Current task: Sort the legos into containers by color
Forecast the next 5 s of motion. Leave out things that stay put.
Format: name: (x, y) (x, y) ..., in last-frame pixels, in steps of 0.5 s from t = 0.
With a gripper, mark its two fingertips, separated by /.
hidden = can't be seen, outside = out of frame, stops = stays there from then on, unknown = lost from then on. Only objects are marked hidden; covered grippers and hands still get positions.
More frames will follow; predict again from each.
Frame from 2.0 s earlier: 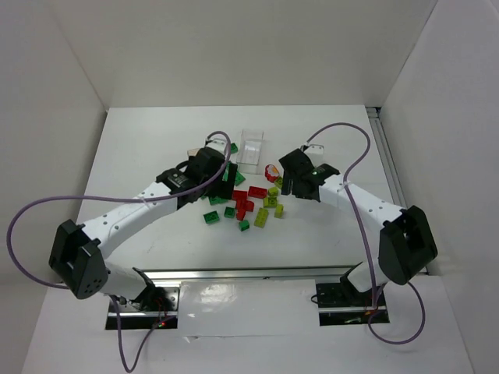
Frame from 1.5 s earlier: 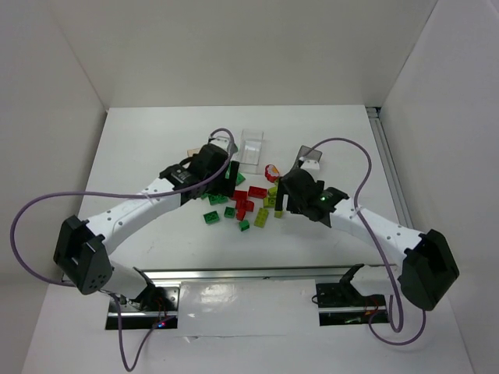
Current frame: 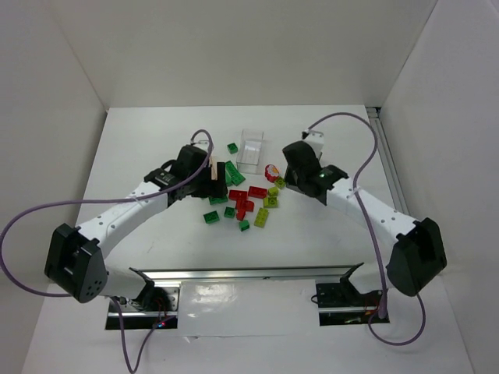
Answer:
long lime brick: (261, 217) (261, 217) (261, 217) (262, 217) (264, 217) hidden (297, 172) (298, 170) (298, 170) hidden (297, 171)
stepped lime brick: (271, 202) (271, 202) (271, 202) hidden hidden (271, 202) (271, 202) (271, 202) (272, 204) hidden (305, 177)
robot's left gripper: (202, 190)/(226, 191) (212, 195)/(235, 199) (205, 182)/(229, 184) (189, 179)/(213, 177) (193, 183)/(216, 181) (199, 187)/(222, 186) (197, 188)/(221, 188) (197, 189)/(221, 189) (197, 190)/(221, 190) stops
robot's right gripper: (290, 173)/(297, 175) (306, 159)/(317, 162) (268, 185)/(289, 187) (254, 218)/(271, 218) (268, 208)/(277, 209) (305, 165)/(315, 167) (276, 178)/(296, 179) (266, 205)/(287, 204) (266, 202)/(278, 201) (269, 194)/(280, 193) (298, 160)/(311, 162)

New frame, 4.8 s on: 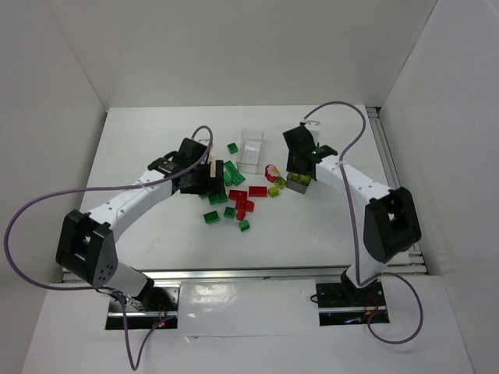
stepped lime brick: (305, 177) hidden (301, 162) (302, 162) (304, 163) (304, 164) (304, 164) hidden hidden (306, 169) (306, 169)
small lime brick: (273, 192) (273, 192) hidden (275, 192) hidden hidden (283, 196) (283, 196) hidden (295, 162) (295, 162)
robot's right gripper: (294, 167)/(305, 168) (291, 160)/(312, 162) (267, 191)/(285, 193) (269, 188)/(283, 192) (273, 187)/(282, 190) (269, 185)/(286, 189) (274, 188)/(291, 192) (280, 193)/(291, 196) (293, 171)/(305, 175) (304, 157)/(323, 163) (284, 148)/(306, 153)

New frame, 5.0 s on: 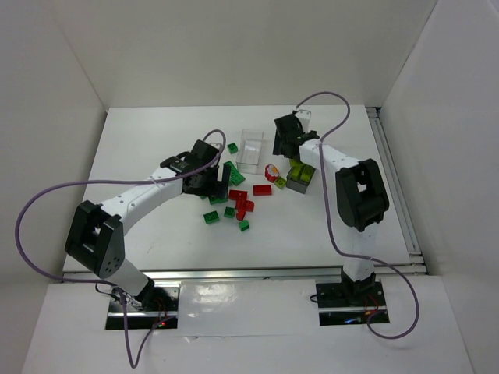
small lime brick: (304, 177) (304, 177) hidden hidden hidden hidden hidden (310, 166) (310, 166) hidden hidden
long lime brick: (297, 171) (297, 171) hidden hidden hidden hidden hidden (302, 161) stops
stepped lime brick: (306, 169) (306, 169) hidden hidden (310, 155) (310, 155) hidden (312, 160) (312, 160) hidden hidden
small lime brick: (295, 162) (301, 167) hidden hidden (306, 153) (306, 153) hidden hidden hidden hidden hidden
square lime brick: (280, 182) (280, 182) (280, 182) (280, 182) (280, 182) hidden hidden (306, 156) hidden hidden hidden
smoky gray container: (304, 169) (304, 169) (304, 169) (307, 163) (309, 159) stops
robot's left gripper: (202, 193)/(225, 196) (202, 194)/(225, 197) (201, 193)/(225, 196) (200, 192)/(224, 195) (200, 192)/(224, 195) (199, 193)/(223, 196) (199, 192)/(223, 195) (195, 189)/(220, 192) (213, 191)/(232, 196) (234, 220)/(256, 225) (233, 229)/(252, 227)
robot's right gripper: (284, 150)/(305, 154) (296, 159)/(311, 161) (286, 168)/(302, 171) (276, 186)/(293, 189) (272, 178)/(292, 180) (276, 181)/(287, 182) (288, 162)/(300, 164) (301, 144)/(322, 149) (299, 149)/(322, 156) (297, 163)/(320, 170) (297, 162)/(321, 170)

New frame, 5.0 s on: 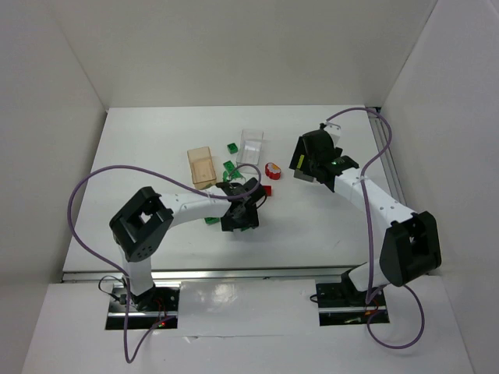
amber container: (202, 168) (202, 168) (202, 168) (202, 168) (202, 168) (201, 168) (199, 156) stops
small green brick: (244, 225) (242, 226) hidden (203, 161) hidden hidden hidden (196, 145) (196, 145) (196, 145) hidden
robot's left gripper: (233, 230)/(252, 227) (237, 228)/(247, 226) (231, 208)/(241, 207) (197, 161)/(208, 157) (203, 168)/(221, 164) (216, 199)/(216, 199) (208, 170)/(208, 170) (201, 204)/(224, 201) (203, 221)/(222, 214) (205, 221)/(217, 216) (196, 165)/(209, 160)

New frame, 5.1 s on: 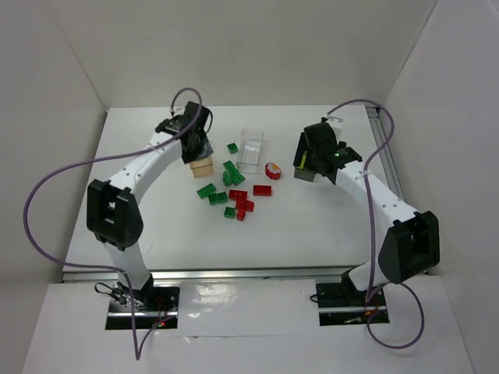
medium green brick: hidden (194, 143) (205, 164) hidden (205, 164) (205, 164) hidden (205, 164) stops
small green brick: (229, 212) (229, 212) (229, 212) (230, 213) (233, 217) (228, 215) (217, 214) (213, 213) hidden hidden hidden
robot's left gripper: (195, 159)/(207, 154) (186, 144)/(205, 136) (202, 178)/(223, 175) (207, 207)/(227, 202) (216, 217)/(234, 217) (218, 213)/(232, 214) (200, 208)/(219, 208) (203, 217)/(223, 218) (209, 195)/(217, 195) (192, 141)/(202, 138) (194, 159)/(212, 157)
robot's right gripper: (302, 160)/(327, 166) (305, 155)/(330, 161) (305, 157)/(330, 164) (303, 165)/(327, 171) (304, 168)/(328, 174) stops

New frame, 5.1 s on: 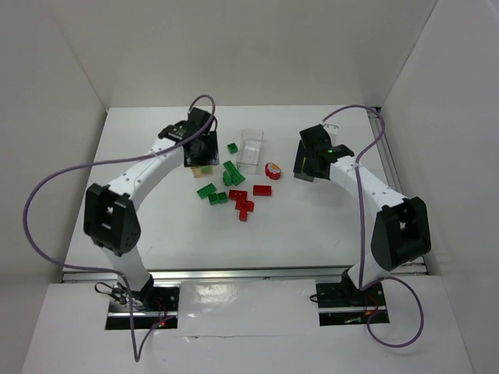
small green brick: (214, 199) (214, 199) (213, 198) (207, 179) (199, 145) hidden (201, 147) hidden (202, 150) (202, 151) hidden
long green brick: (206, 191) hidden hidden (206, 191) (206, 191) (206, 191) hidden (205, 188) (201, 155) (202, 157) hidden
robot's left gripper: (197, 165)/(214, 163) (199, 204)/(216, 203) (206, 199)/(220, 197) (202, 181)/(211, 180) (187, 144)/(207, 139) (190, 187)/(215, 186) (189, 196)/(211, 196) (200, 188)/(209, 188) (200, 162)/(208, 162) (190, 149)/(209, 147) (212, 174)/(235, 176)

